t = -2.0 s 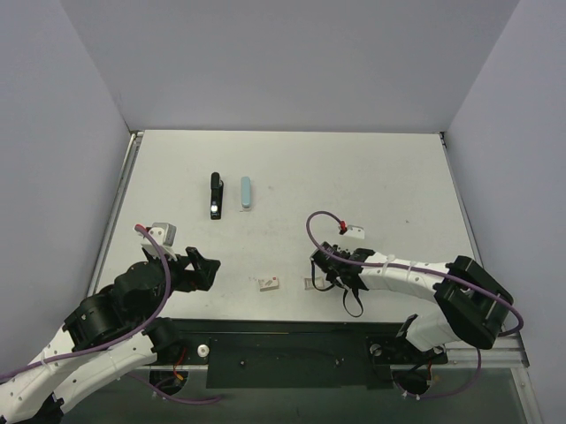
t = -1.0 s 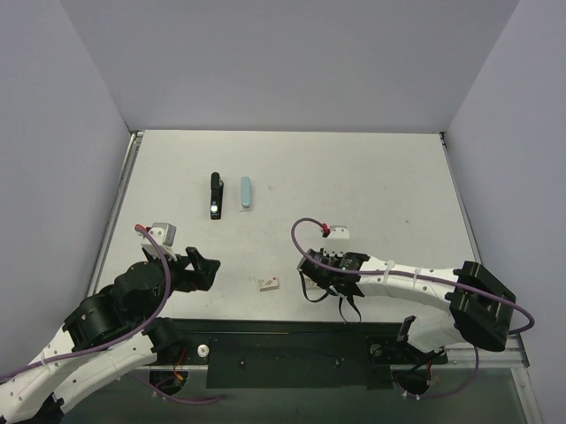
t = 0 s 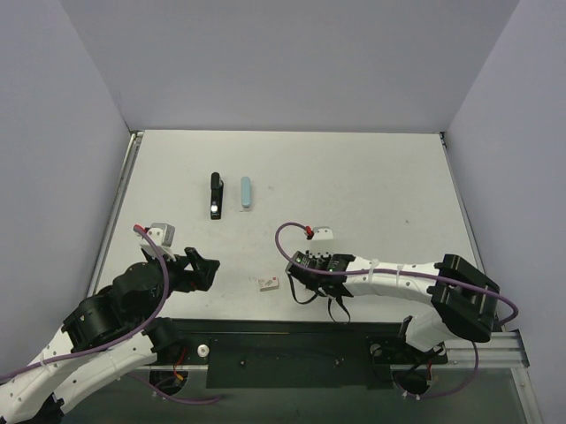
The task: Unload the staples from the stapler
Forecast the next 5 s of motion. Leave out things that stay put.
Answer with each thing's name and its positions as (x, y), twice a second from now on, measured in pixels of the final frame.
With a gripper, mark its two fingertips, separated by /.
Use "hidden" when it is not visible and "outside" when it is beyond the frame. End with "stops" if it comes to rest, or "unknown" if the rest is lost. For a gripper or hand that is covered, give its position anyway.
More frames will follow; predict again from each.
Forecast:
robot's left gripper: (190, 258)/(218, 261) (190, 258)/(218, 261) (190, 258)/(218, 261) (190, 258)/(218, 261) (192, 258)/(220, 261) (210, 266)/(225, 267) (228, 273)/(228, 273) (235, 272)/(235, 272) (236, 272)/(236, 272) stops
robot's right gripper: (315, 277)/(319, 277) (314, 278)/(318, 277) (313, 278)/(318, 277) (313, 278)/(320, 277) (313, 276)/(322, 275) (324, 280)/(335, 280) (328, 282)/(337, 283) (325, 283)/(334, 284) (322, 282)/(330, 283) (322, 282)/(328, 283) (321, 280)/(323, 281)

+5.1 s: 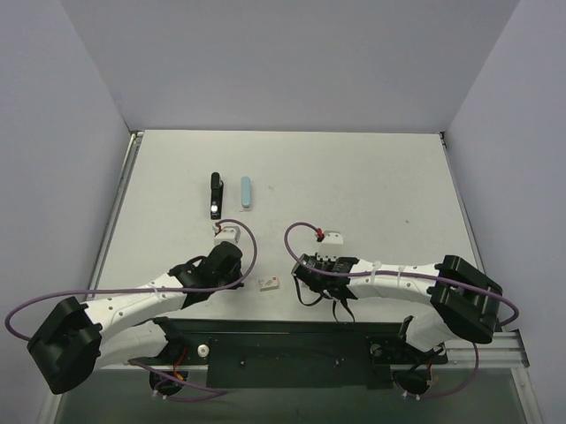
small inner tray of staples: (310, 284) hidden hidden hidden (286, 284) (283, 283) (281, 282) (278, 281) (277, 281) (278, 278) (280, 276)
robot's left gripper: (240, 276)/(240, 276) (244, 279)/(244, 279) (248, 281)/(248, 281) (252, 282)/(252, 282) (253, 283)/(253, 283) (254, 283)/(254, 283) (254, 283)/(254, 283) (255, 283)/(255, 283) (257, 283)/(257, 283) stops
robot's right gripper: (319, 280)/(322, 280) (310, 279)/(312, 279) (301, 278)/(304, 278) (294, 277)/(296, 277) (293, 279)/(295, 278) (291, 278)/(293, 278) (291, 277)/(293, 276) (291, 275)/(293, 275) (291, 274)/(293, 274) (294, 272)/(296, 272) (295, 271)/(298, 271)

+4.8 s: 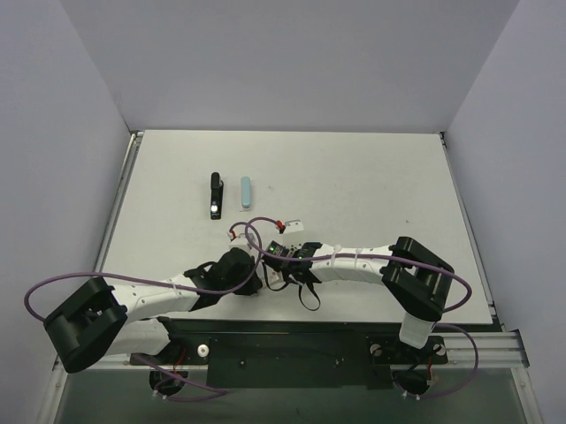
small white staple box: (269, 279) (271, 278) (272, 278) (272, 277) (272, 277) (272, 276) (272, 280) (273, 285) stops
robot's left gripper: (260, 284)/(260, 284) (262, 285)/(262, 285) (263, 286)/(263, 286) (263, 286)/(263, 286) (263, 286)/(263, 286) (263, 286)/(263, 286) (265, 287)/(265, 287) (263, 288)/(263, 288) (265, 290)/(265, 290) (264, 294)/(264, 294) (266, 295)/(266, 295)

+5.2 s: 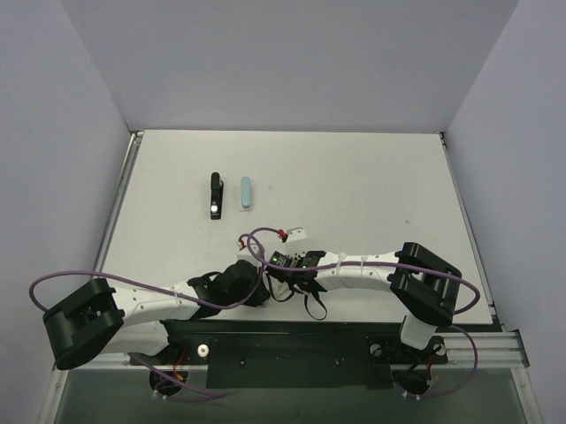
robot's right gripper: (300, 279)/(303, 278) (301, 279)/(304, 279) (303, 285)/(305, 284) (302, 287)/(304, 286) (296, 288)/(298, 288) (291, 289)/(293, 289) (289, 288)/(297, 287) (300, 290)/(318, 290) (285, 292)/(303, 293) (274, 292)/(291, 293) (267, 290)/(283, 292)

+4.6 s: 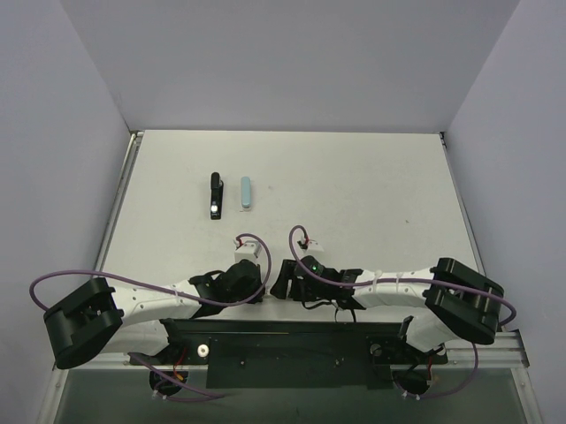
robot's left gripper: (263, 290)/(263, 290) (263, 289)/(263, 289) (263, 290)/(263, 290) (263, 290)/(263, 290) (263, 290)/(263, 290) (263, 290)/(263, 290) (259, 292)/(259, 292) (241, 283)/(256, 285) (225, 259)/(252, 260) (216, 242)/(245, 245) (219, 236)/(249, 240)
robot's right gripper: (272, 291)/(290, 292) (266, 290)/(283, 292) (284, 288)/(302, 290) (296, 291)/(313, 289) (286, 289)/(303, 286) (285, 289)/(303, 286) (285, 289)/(305, 285) (303, 278)/(332, 275) (327, 261)/(363, 259) (341, 250)/(379, 248) (349, 242)/(389, 240)

